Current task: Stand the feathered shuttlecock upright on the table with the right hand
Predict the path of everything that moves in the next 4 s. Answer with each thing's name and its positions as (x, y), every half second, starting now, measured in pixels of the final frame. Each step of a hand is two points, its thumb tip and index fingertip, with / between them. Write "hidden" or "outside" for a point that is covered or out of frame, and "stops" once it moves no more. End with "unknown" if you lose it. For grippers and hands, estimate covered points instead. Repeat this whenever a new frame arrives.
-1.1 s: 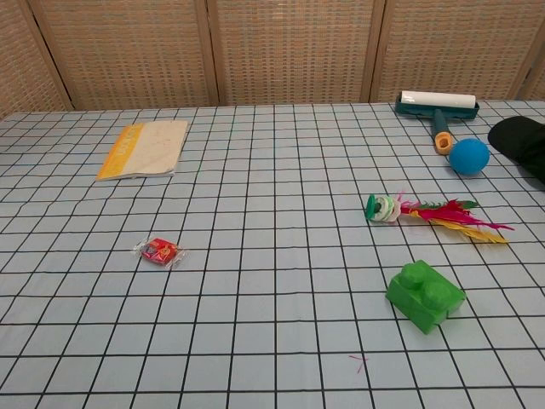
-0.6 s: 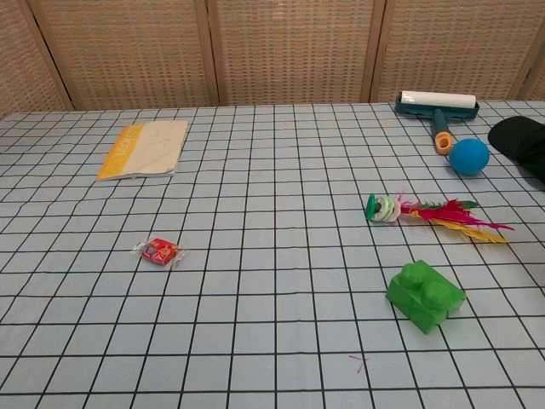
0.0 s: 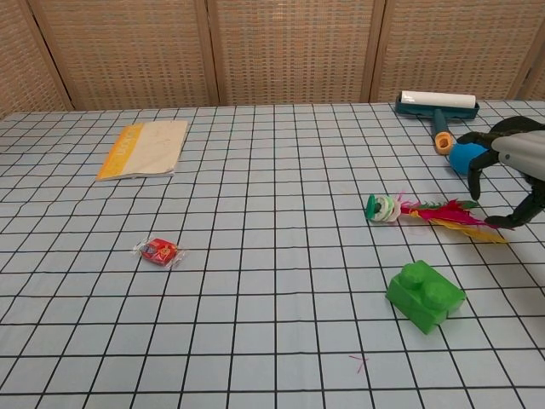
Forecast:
feathered shuttlecock: (431, 216) (431, 216) (431, 214) (428, 201) (422, 155) (355, 111) (352, 179) (385, 181) (385, 181)
right robot hand: (485, 221)/(476, 199) (483, 231)/(477, 217) (481, 222)/(479, 218) (471, 193)/(467, 190) (439, 115)/(432, 113) (389, 82)/(382, 80) (359, 154)/(353, 152) (403, 163)/(345, 73) outside

